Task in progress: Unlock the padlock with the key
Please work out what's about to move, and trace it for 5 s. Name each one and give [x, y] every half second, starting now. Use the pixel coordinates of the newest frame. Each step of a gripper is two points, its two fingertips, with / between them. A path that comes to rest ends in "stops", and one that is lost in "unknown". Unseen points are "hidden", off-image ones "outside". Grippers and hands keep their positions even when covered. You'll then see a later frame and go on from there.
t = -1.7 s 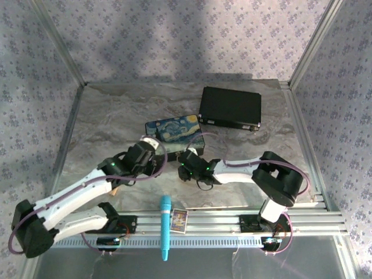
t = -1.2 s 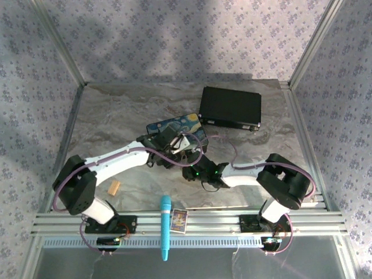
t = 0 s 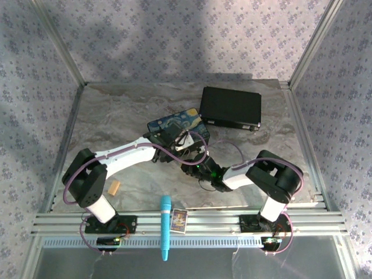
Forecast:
brass padlock: [187, 157] [186, 155] [185, 154] [185, 153] [185, 152] [185, 152] [185, 152] [184, 151] [183, 150] [184, 149] [186, 147]
robot's right gripper: [183, 164]/[186, 165] [185, 158]/[188, 160] [187, 156]/[189, 158] [195, 149]/[196, 150] [192, 153]/[199, 157] [185, 152]/[194, 154] [186, 154]/[192, 155] [184, 151]/[187, 152] [186, 151]/[187, 152] [187, 151]/[187, 151] [189, 147]/[189, 147]

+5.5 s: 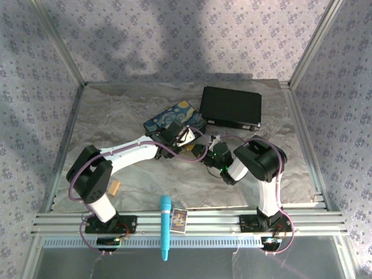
Starry Night painted box: [175, 129] [175, 129] [175, 129] [175, 129] [173, 126] [162, 130] [158, 131] stops
brass padlock: [187, 146] [188, 147] [189, 147] [189, 147] [195, 152] [197, 160] [197, 160] [195, 161] [192, 162] stops
small metal key: hidden hidden hidden hidden [203, 159] [203, 166] [203, 166] [200, 168] [197, 169] stops
robot's left gripper: [172, 142]/[176, 148] [172, 142]/[176, 148] [172, 142]/[176, 148] [172, 142]/[176, 148] [167, 137]/[178, 150] [150, 137]/[165, 148] [145, 139]/[162, 149] [145, 135]/[164, 145] [140, 129]/[161, 137] [110, 137]/[133, 133] [93, 147]/[115, 141]
robot's right gripper: [191, 147]/[192, 147] [193, 148]/[193, 148] [193, 146]/[193, 146] [193, 148]/[193, 148] [200, 156]/[201, 156] [217, 166]/[217, 166] [207, 154]/[212, 155] [198, 159]/[202, 160] [195, 163]/[199, 164] [201, 145]/[219, 145] [252, 137]/[273, 141]

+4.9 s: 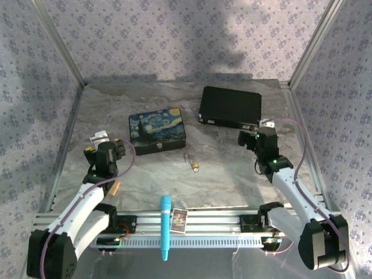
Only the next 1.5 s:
robot's left gripper: [93, 148]/[115, 141] [94, 144]/[114, 138] [101, 139]/[121, 135] [104, 135]/[124, 133]
robot's right gripper: [245, 132]/[266, 136] [258, 136]/[278, 141] [251, 135]/[271, 137] [250, 133]/[270, 135]

